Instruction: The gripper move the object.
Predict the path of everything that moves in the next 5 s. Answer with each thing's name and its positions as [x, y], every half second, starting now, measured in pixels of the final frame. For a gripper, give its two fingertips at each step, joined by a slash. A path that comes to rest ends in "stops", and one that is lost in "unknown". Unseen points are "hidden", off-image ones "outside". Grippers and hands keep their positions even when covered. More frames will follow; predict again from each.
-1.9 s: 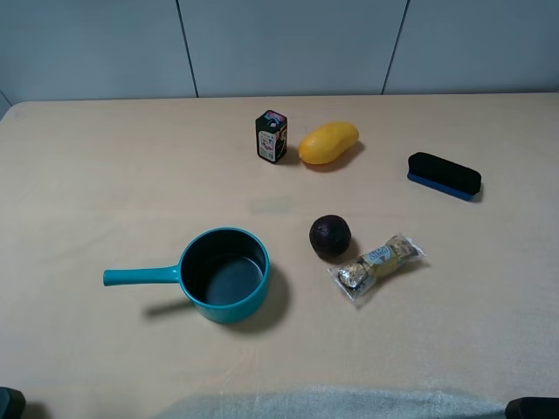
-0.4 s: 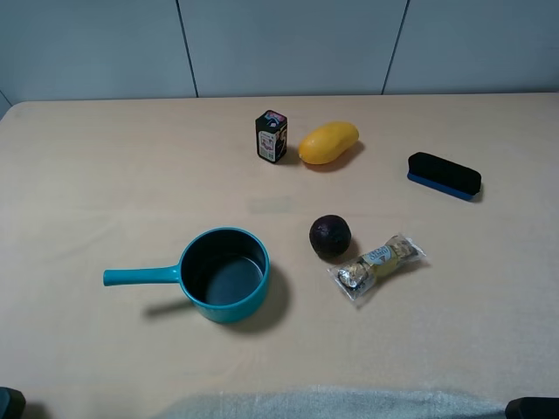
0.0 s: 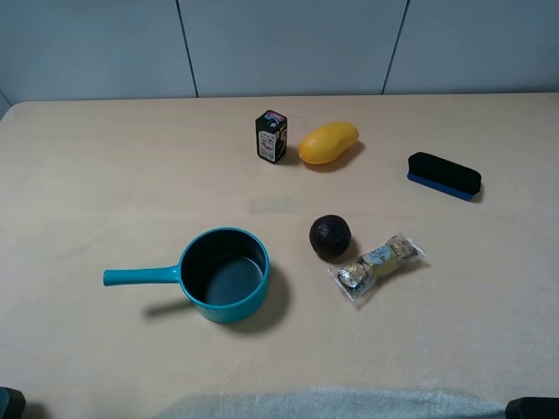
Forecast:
black robot gripper: outside outside [548, 151]/[545, 140] [526, 141]/[521, 131] [507, 168]/[500, 159] [496, 151]/[489, 143] [451, 155]/[445, 148] [449, 166]/[446, 158] [439, 177]/[440, 165] [434, 183]/[441, 162] [434, 192]/[445, 164]

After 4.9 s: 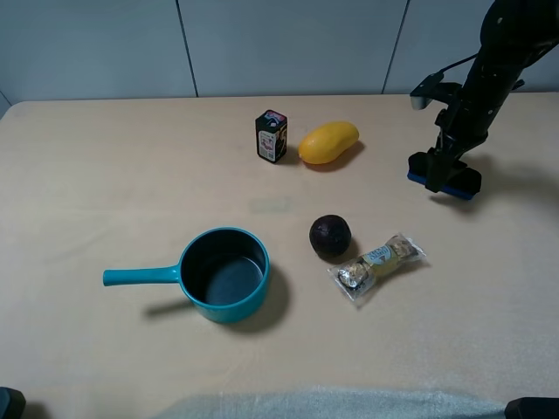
black and blue board eraser: [445, 175] [445, 175] [445, 175] [446, 175] [449, 168] [452, 159] [454, 150] [441, 138] [400, 116] [359, 130] [318, 144]
black robot gripper: [432, 191]/[444, 163] [440, 195]/[452, 168] [441, 194]/[452, 169] [443, 191]/[450, 172] [445, 183]/[452, 166] [448, 174]/[454, 156] [449, 165]/[456, 147] [436, 153]/[444, 135] [397, 131]/[403, 114] [359, 147]/[364, 129] [321, 164]/[324, 145]

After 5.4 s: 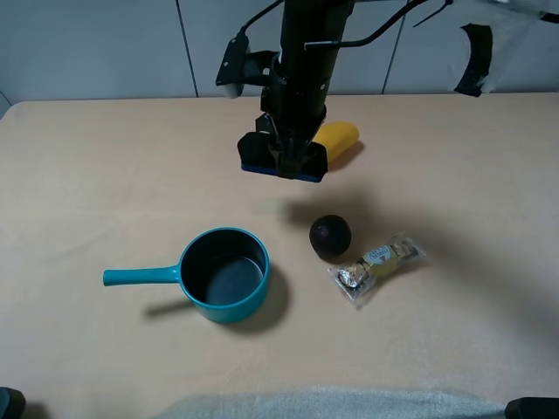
black and blue board eraser: [282, 157] [256, 164] [245, 160] [251, 174] [260, 186] [267, 184] stops
black robot gripper: [287, 178]/[289, 158] [262, 185]/[265, 165] [249, 182]/[252, 162] [252, 193]/[255, 174] [259, 203]/[262, 184] [266, 200]/[269, 181] [266, 202]/[272, 176] [264, 207]/[275, 169] [260, 195]/[275, 154] [258, 163]/[276, 124] [305, 110]/[336, 71]

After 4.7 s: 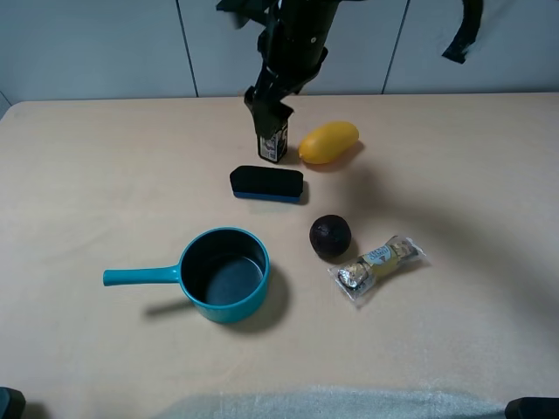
black robot gripper: [264, 138]/[286, 98] [337, 88]/[375, 51] [437, 71]/[492, 51] outside outside outside outside outside outside outside outside

